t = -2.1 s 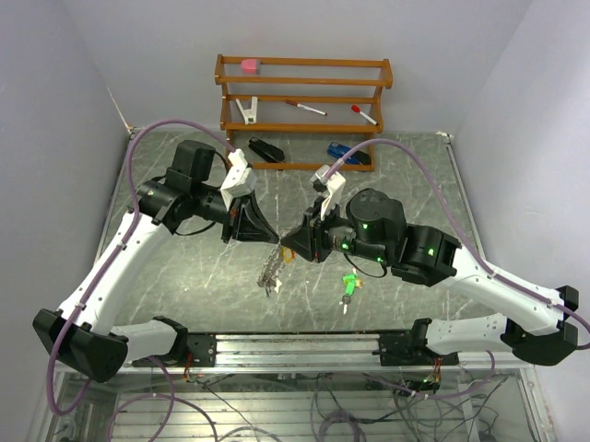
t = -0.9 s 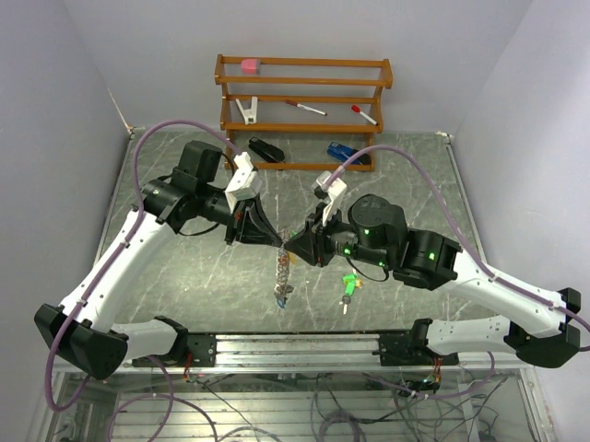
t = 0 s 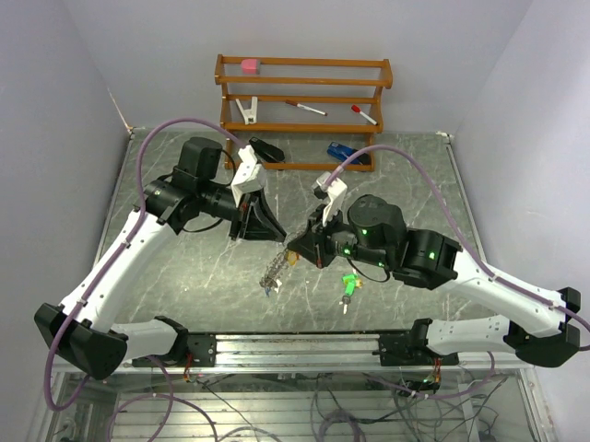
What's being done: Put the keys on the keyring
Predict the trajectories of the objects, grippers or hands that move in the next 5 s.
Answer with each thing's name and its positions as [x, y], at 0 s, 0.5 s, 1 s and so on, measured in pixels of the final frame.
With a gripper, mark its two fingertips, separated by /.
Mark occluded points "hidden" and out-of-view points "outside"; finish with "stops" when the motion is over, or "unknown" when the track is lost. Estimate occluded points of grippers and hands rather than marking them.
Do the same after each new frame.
large metal keyring with tagged keys: [280, 262] [294, 270] [304, 264] [314, 258] [302, 258] [295, 254] [296, 249] stops
robot's left gripper: [285, 236]/[285, 238] [287, 223]/[286, 231] [285, 215]/[285, 223] [284, 209]/[285, 217] [283, 209]/[285, 216] [287, 219]/[289, 227] [285, 229]/[285, 239] [290, 232]/[290, 241] [289, 225]/[290, 234] [292, 229]/[292, 229] [294, 226]/[294, 226]
robot's right gripper: [288, 244]/[289, 243] [303, 247]/[304, 247] [311, 250]/[312, 250] [318, 245]/[319, 245] [313, 247]/[314, 248] [300, 237]/[301, 238] [301, 233]/[301, 234] [297, 226]/[297, 227] [298, 226]/[298, 227] [298, 224]/[298, 225] [300, 222]/[300, 223]

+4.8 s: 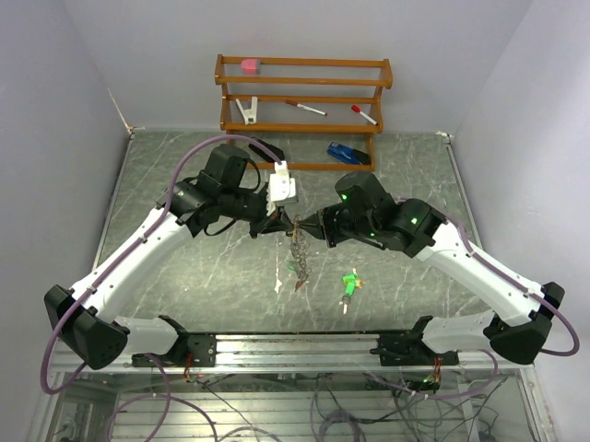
large metal keyring with tagged keys: [299, 250] [301, 249] [287, 268] [287, 269] [287, 269] [286, 270] [285, 270] [285, 271] [291, 272] stops
robot's left gripper: [293, 228]/[293, 228] [294, 226]/[294, 226] [294, 220]/[294, 220] [224, 190]/[225, 190] [169, 182]/[170, 183] [174, 184]/[176, 184] [177, 188]/[178, 188] stops
robot's right gripper: [300, 223]/[300, 224] [298, 222]/[298, 223] [301, 219]/[301, 220] [312, 198]/[323, 203] [262, 243]/[270, 237] [262, 258]/[267, 252] [260, 265]/[264, 259] [260, 266]/[261, 265] [274, 272]/[274, 272] [275, 270]/[276, 269] [264, 269]/[265, 268]

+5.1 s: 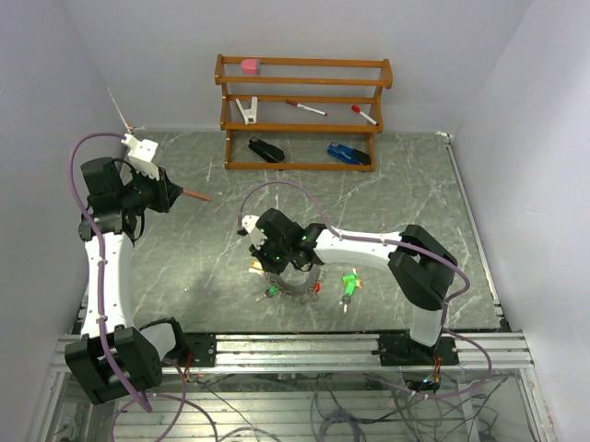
large metal keyring with tagged keys: [295, 274] [296, 274] [296, 275] [297, 274] [297, 274] [297, 274] [297, 272] [301, 267] [281, 261] [289, 255] [280, 271]
robot's left gripper: [179, 189]/[181, 189] [180, 189]/[181, 190] [180, 189]/[182, 190] [183, 184]/[186, 185] [183, 183]/[188, 185] [180, 182]/[190, 186] [179, 181]/[192, 187] [184, 182]/[197, 188] [217, 180]/[227, 190] [245, 179]/[251, 193] [257, 183]/[257, 202]
robot's right gripper: [264, 270]/[265, 269] [267, 273]/[267, 272] [269, 274]/[270, 274] [270, 252]/[271, 251] [270, 274]/[274, 268] [269, 274]/[273, 269] [270, 269]/[271, 268] [276, 260]/[277, 259] [280, 241]/[280, 240] [284, 229]/[284, 229] [278, 248]/[278, 247]

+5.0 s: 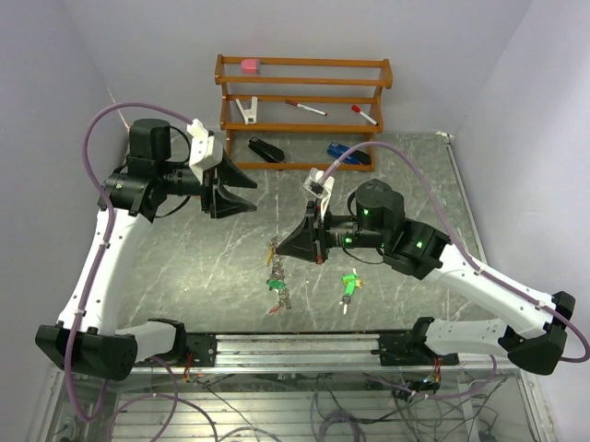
large metal keyring with tagged keys: [278, 273] [280, 273] [276, 273] [275, 271] [284, 267] [286, 265] [283, 261] [280, 246] [284, 245] [289, 251] [288, 254]
robot's left gripper: [257, 186]/[257, 207] [259, 212]/[255, 235] [263, 218]/[257, 243] [276, 230]/[270, 248] [278, 241]/[278, 241] [279, 240]/[279, 240] [281, 234]/[281, 234] [280, 211]/[280, 211] [281, 220]/[281, 220] [284, 222]/[284, 222] [284, 223]/[284, 223]
robot's right gripper: [277, 249]/[277, 248] [273, 249]/[274, 248] [270, 248]/[271, 247] [270, 246]/[271, 246] [276, 243]/[277, 242] [278, 243]/[278, 242] [289, 243]/[292, 234] [287, 227]/[293, 219] [293, 211]/[299, 204] [287, 215]/[292, 208] [285, 225]/[289, 218]

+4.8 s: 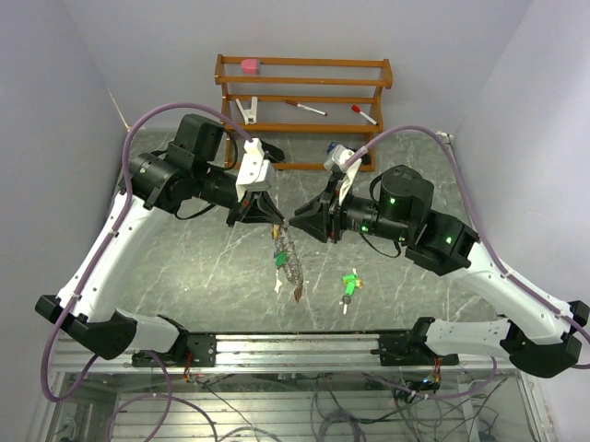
large metal keyring with tagged keys: [289, 254] [287, 254] [288, 250] [294, 249] [292, 249] [285, 246] [289, 245] [293, 245] [290, 246] [286, 243] [289, 232]
robot's left gripper: [284, 222]/[284, 222] [285, 224]/[285, 224] [287, 216]/[285, 226] [288, 203]/[287, 216] [290, 203]/[290, 210] [287, 200]/[285, 213] [284, 205]/[282, 218] [285, 204]/[285, 210] [286, 208]/[285, 213] [285, 211]/[285, 211] [286, 199]/[286, 199]
robot's right gripper: [289, 220]/[293, 213] [284, 225]/[286, 223] [289, 226]/[289, 225] [293, 216]/[294, 215] [290, 219]/[290, 218] [290, 216]/[290, 215] [291, 214]/[291, 213] [289, 213]/[290, 212] [288, 213]/[289, 213] [287, 211]/[288, 210] [290, 199]/[291, 198]

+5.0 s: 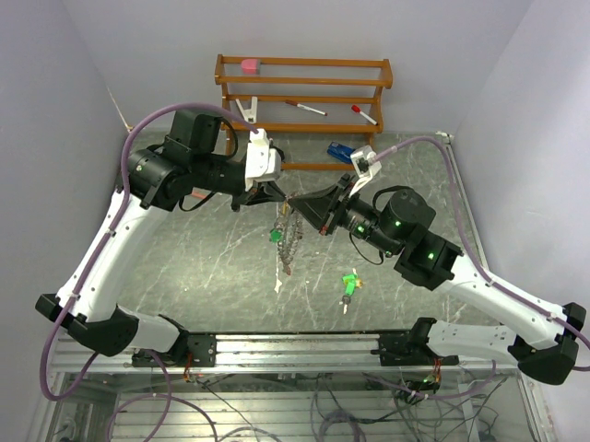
robot's left gripper: [286, 199]/[286, 199] [286, 202]/[286, 202] [287, 206]/[287, 206] [286, 201]/[286, 202] [284, 190]/[284, 201] [287, 196]/[286, 204] [286, 204]/[285, 212] [288, 202]/[287, 207] [288, 204]/[288, 204] [287, 207]/[287, 207] [284, 212]/[284, 212]
robot's right gripper: [290, 198]/[291, 198] [292, 197]/[293, 196] [293, 193]/[294, 193] [290, 187]/[291, 187] [291, 192]/[292, 192] [288, 198]/[289, 198] [291, 200]/[291, 199] [289, 202]/[289, 201] [289, 202]/[289, 201] [300, 201]/[304, 196] [286, 211]/[293, 203]

